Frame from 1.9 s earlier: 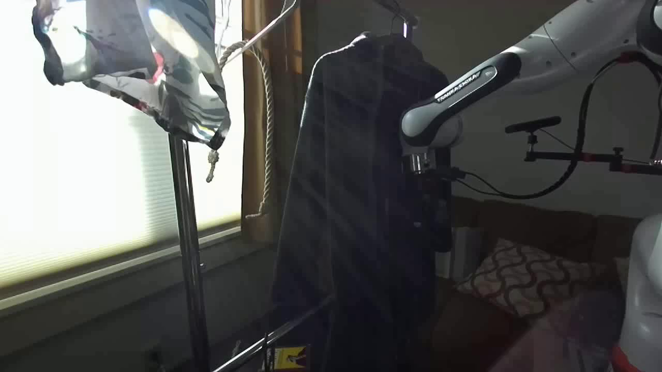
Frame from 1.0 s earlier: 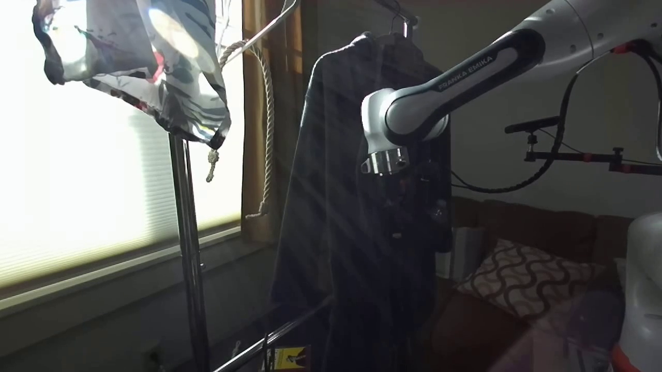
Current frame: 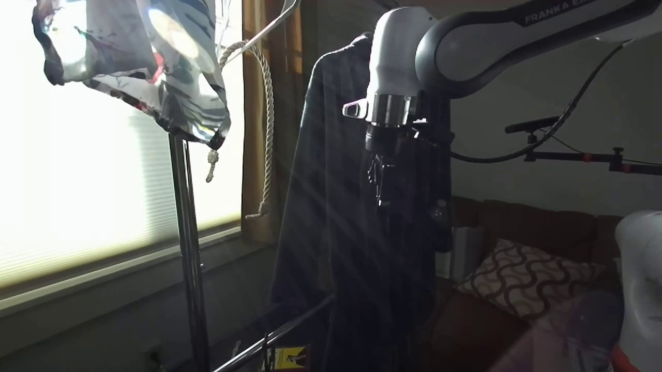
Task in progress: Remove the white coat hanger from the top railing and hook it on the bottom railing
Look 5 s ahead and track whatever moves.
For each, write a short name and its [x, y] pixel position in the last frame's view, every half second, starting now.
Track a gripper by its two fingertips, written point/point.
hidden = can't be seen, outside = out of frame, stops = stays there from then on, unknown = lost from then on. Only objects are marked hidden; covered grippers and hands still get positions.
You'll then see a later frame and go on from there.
white coat hanger: [246, 17] [246, 17] [246, 17] [246, 17] [246, 17] [246, 17] [246, 17] [247, 15] [248, 12] [250, 10] [257, 6]
knotted beige rope: [242, 124] [242, 124] [242, 124] [242, 124] [242, 124] [242, 124] [242, 124] [246, 125] [251, 125] [256, 126] [256, 117]
gripper: [373, 197]/[380, 215] [353, 155]/[373, 171] [353, 133]/[373, 147] [351, 133]/[369, 145] [320, 89]/[313, 88] [324, 32]/[308, 25] [319, 5]/outside outside [286, 1]/outside outside outside

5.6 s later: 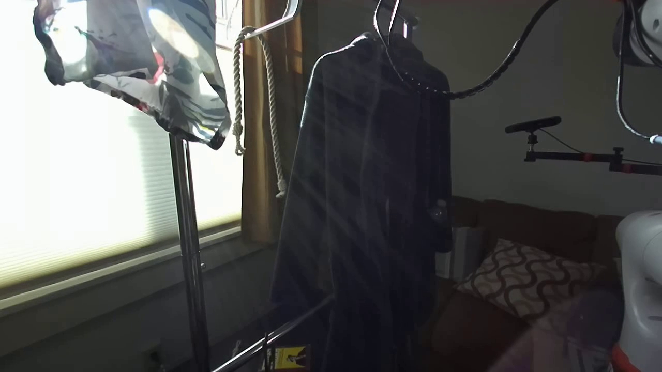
white coat hanger: [265, 2] [272, 0] [306, 4] [305, 2] [307, 0] [323, 4] [345, 35] [373, 95] [385, 145] [431, 183] [437, 192]
knotted beige rope: [258, 107] [257, 94] [295, 107] [297, 100] [290, 95] [311, 110] [322, 155] [359, 230] [329, 287] [388, 345] [390, 349]
gripper: outside outside outside outside outside outside [336, 22]/[333, 21] [353, 94]/[350, 94] [362, 144]/[359, 144] [406, 189]/[404, 189] [410, 196]/[409, 197]

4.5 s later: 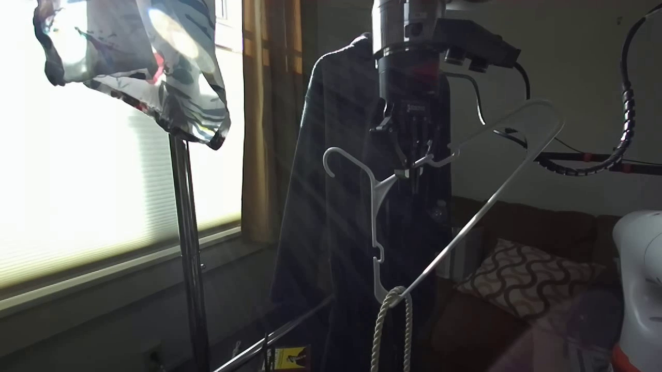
white coat hanger: [434, 186] [437, 195] [441, 236] [480, 313] [454, 334] [424, 352] [396, 367] [387, 369] [369, 366] [349, 368] [339, 367]
knotted beige rope: [392, 349] [391, 351] [403, 371] hidden hidden hidden hidden hidden [339, 367] [327, 370] [318, 371]
gripper: [408, 191]/[406, 191] [410, 196]/[409, 196] [419, 237]/[418, 238] [461, 309]/[460, 311] [470, 334]/[469, 336] [410, 342]/[409, 344] [381, 354]/[379, 355] [375, 357]/[374, 359] [357, 343]/[355, 344] outside [337, 358]/[335, 359]

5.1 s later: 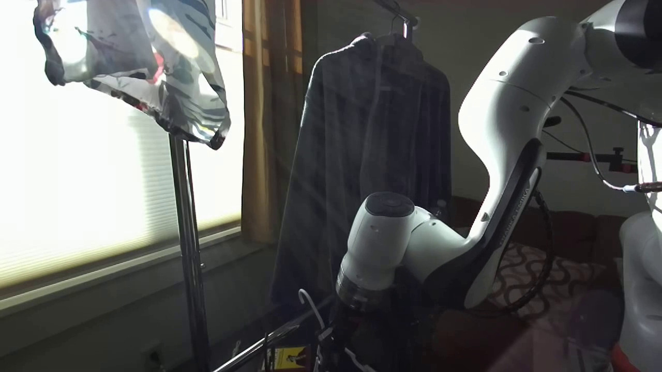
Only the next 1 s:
knotted beige rope: [317, 371] [318, 371] [302, 370]
gripper: [337, 358]/[335, 359] [337, 351]/[335, 351] [349, 351]/[333, 356]

